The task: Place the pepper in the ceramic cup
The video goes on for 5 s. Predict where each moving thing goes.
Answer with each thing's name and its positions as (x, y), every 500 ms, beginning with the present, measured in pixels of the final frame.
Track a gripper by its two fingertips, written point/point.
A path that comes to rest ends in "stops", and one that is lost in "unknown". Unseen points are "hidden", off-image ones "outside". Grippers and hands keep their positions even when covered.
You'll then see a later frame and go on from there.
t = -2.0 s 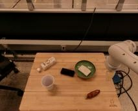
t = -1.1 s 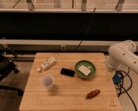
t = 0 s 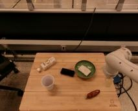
robot's right gripper: (107, 87)/(101, 71) (106, 92)/(99, 76) (104, 98)/(96, 82) (102, 101)/(93, 85) (101, 102)/(92, 87) (101, 103)/(91, 88) (100, 104)/(91, 89) (100, 104)/(91, 89) (100, 105)/(92, 90) stops

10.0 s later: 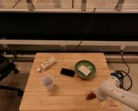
red pepper: (93, 95) (93, 95) (93, 95) (93, 95) (91, 95) (85, 95) (77, 94) (69, 90) (63, 85) (57, 83) (51, 83)
robot's right gripper: (101, 107)/(91, 92) (100, 106)/(90, 91) (97, 102)/(91, 92) (94, 96)/(93, 95) (92, 95)/(92, 95) (86, 95)/(85, 94) (78, 93)/(77, 92) (69, 90)/(68, 89) (63, 85)/(62, 84) (57, 81)/(56, 81) (52, 82)/(51, 82)

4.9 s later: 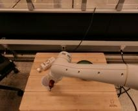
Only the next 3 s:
red pepper: (52, 82) (50, 83) (48, 83) (47, 84) (47, 84) (47, 84) (48, 83)
robot's right gripper: (53, 82)/(52, 82) (49, 83)/(48, 82) (47, 83)/(46, 83) (48, 84)/(47, 84) (52, 85)/(43, 83) (56, 86)/(40, 81) (56, 85)/(40, 80)

